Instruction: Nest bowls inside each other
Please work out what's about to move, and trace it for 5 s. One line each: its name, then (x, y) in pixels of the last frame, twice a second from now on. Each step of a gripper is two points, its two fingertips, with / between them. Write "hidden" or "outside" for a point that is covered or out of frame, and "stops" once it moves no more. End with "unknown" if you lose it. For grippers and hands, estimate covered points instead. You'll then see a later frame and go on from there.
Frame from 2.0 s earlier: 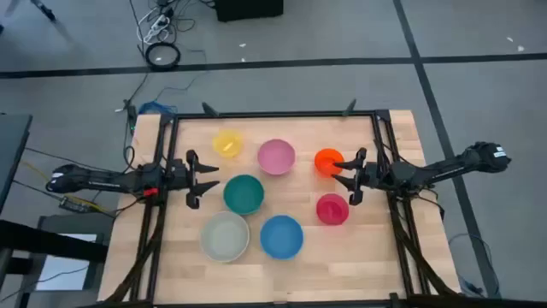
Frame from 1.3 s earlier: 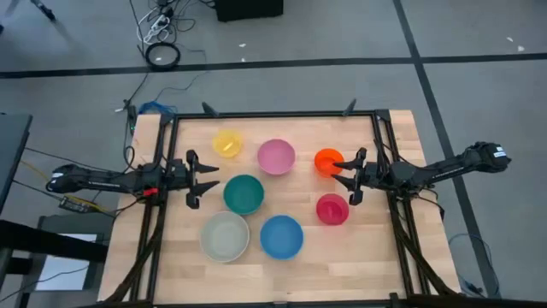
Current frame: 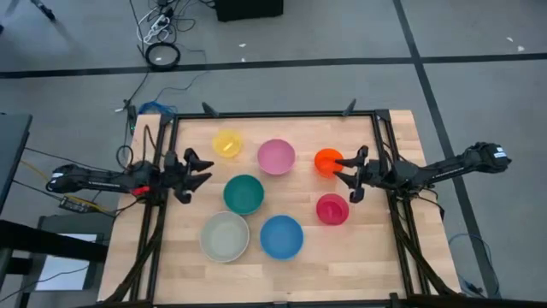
robot's left gripper: (212, 163)/(210, 174) (206, 158)/(203, 168) (203, 151)/(199, 159) (218, 155)/(223, 163) (207, 196)/(208, 206) (214, 201)/(216, 210) (217, 190)/(220, 199) (218, 185)/(221, 194) (220, 185)/(224, 194) stops
robot's right gripper: (333, 170)/(335, 161) (349, 175)/(347, 164) (350, 167)/(348, 157) (317, 143)/(322, 135) (300, 164)/(305, 156) (298, 173)/(304, 163) (266, 186)/(271, 177) (259, 192)/(264, 184) (260, 191)/(265, 183) (260, 182)/(263, 179) (261, 180)/(261, 180)

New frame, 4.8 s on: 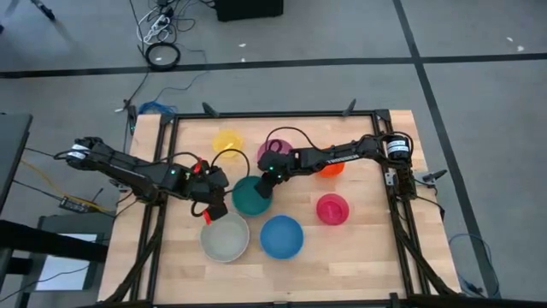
green bowl: (252, 196) (249, 203) (245, 210) (233, 216) (231, 227) (228, 230) (226, 233) stops
robot's left gripper: (222, 185)/(226, 194) (222, 185)/(226, 194) (224, 170)/(229, 179) (218, 153)/(224, 162) (217, 146)/(223, 156) (217, 148)/(222, 158) (216, 150)/(222, 159) (216, 156)/(221, 165) stops
robot's right gripper: (261, 181)/(261, 180) (256, 176)/(256, 176) (249, 191)/(249, 191) (237, 196)/(237, 196) (234, 208)/(234, 208) (232, 216)/(234, 208) (236, 221)/(236, 214) (271, 214)/(271, 205) (284, 219)/(284, 208) (282, 219)/(283, 211) (273, 206)/(272, 206)

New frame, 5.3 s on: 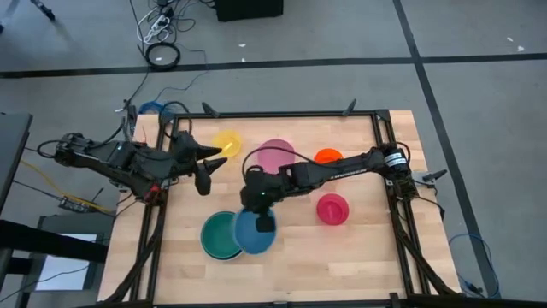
green bowl: (224, 235) (224, 235) (228, 238) (230, 240) (230, 240) (230, 240) (231, 239) (235, 225) (240, 209) stops
grey bowl: (225, 237) (225, 237) (228, 239) (231, 240) (231, 240) (231, 240) (231, 240) (235, 227) (240, 210) stops
blue bowl: (254, 230) (231, 234) (229, 238) (230, 238) (230, 238) (230, 238) (231, 236) (235, 222) (240, 205) stops
robot's right gripper: (243, 210)/(243, 210) (222, 216)/(222, 215) (221, 222)/(221, 218) (220, 216)/(221, 204) (229, 220)/(229, 210) (234, 223)/(234, 216) (239, 222)/(240, 215) (245, 218)/(246, 210) (246, 196)/(248, 189) (245, 194)/(247, 185) (259, 174)/(261, 166)

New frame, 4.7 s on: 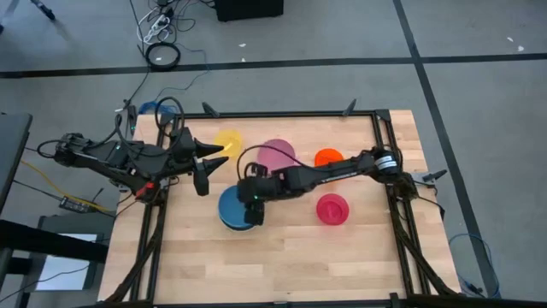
light pink bowl: (276, 157) (276, 157) (275, 156) (271, 155) (267, 154) (261, 164) (253, 182) (246, 197) (241, 202) stops
robot's right gripper: (241, 199)/(243, 190) (265, 172)/(268, 164) (265, 178)/(269, 170) (266, 175)/(267, 171) (266, 175)/(266, 175) (250, 197)/(250, 197) (241, 217)/(241, 217) (241, 220)/(241, 218) (239, 219)/(240, 209) (282, 174)/(285, 167) (317, 169)/(322, 162)

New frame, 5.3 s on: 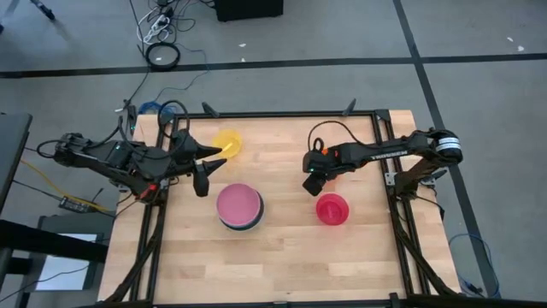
orange bowl: (329, 163) (329, 163) (322, 164) (285, 178) (252, 193) (237, 205) stops
magenta bowl: (332, 210) (332, 210) (332, 210) (332, 210) (332, 210) (332, 210) (332, 210) (332, 210) (330, 208) (299, 198) (256, 191)
robot's left gripper: (222, 150)/(226, 160) (221, 147)/(226, 156) (220, 146)/(225, 155) (220, 145)/(225, 154) (220, 145)/(225, 154) (220, 145)/(225, 154) (219, 147)/(224, 156) (219, 148)/(224, 157) (219, 147)/(224, 156) (219, 146)/(224, 155) (211, 145)/(217, 154)
robot's right gripper: (314, 179)/(319, 173) (314, 172)/(319, 167) (315, 172)/(316, 171) (274, 175)/(274, 175) (249, 211)/(249, 211) (244, 217)/(244, 211) (297, 196)/(299, 187) (322, 222)/(324, 215) (319, 224)/(322, 218) (299, 206)/(300, 206) (251, 210)/(251, 210)

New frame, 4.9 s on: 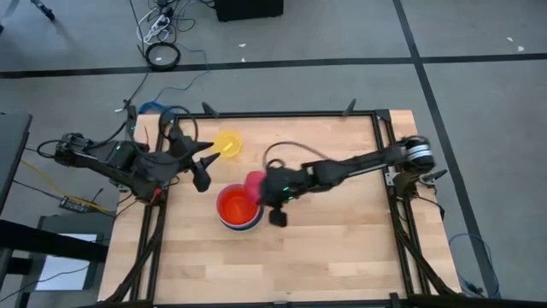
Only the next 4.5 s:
magenta bowl: (261, 188) (237, 204) stops
yellow bowl: (227, 144) (227, 144) (227, 144) (227, 144) (226, 139) (225, 132) (223, 125) (236, 169) (242, 198) (241, 202)
robot's left gripper: (213, 144)/(220, 153) (207, 149)/(213, 158) (203, 152)/(207, 160) (215, 148)/(215, 157) (214, 149)/(213, 157) (221, 150)/(219, 157) (220, 140)/(220, 140) (238, 198)/(238, 198) (242, 212)/(242, 214) (234, 206)/(235, 215)
robot's right gripper: (259, 204)/(259, 204) (239, 220)/(239, 213) (269, 179)/(271, 168) (290, 175)/(293, 165) (305, 178)/(307, 169) (309, 178)/(312, 169) (309, 177)/(312, 169) (312, 181)/(315, 173) (313, 188)/(315, 180) (311, 189)/(313, 181)

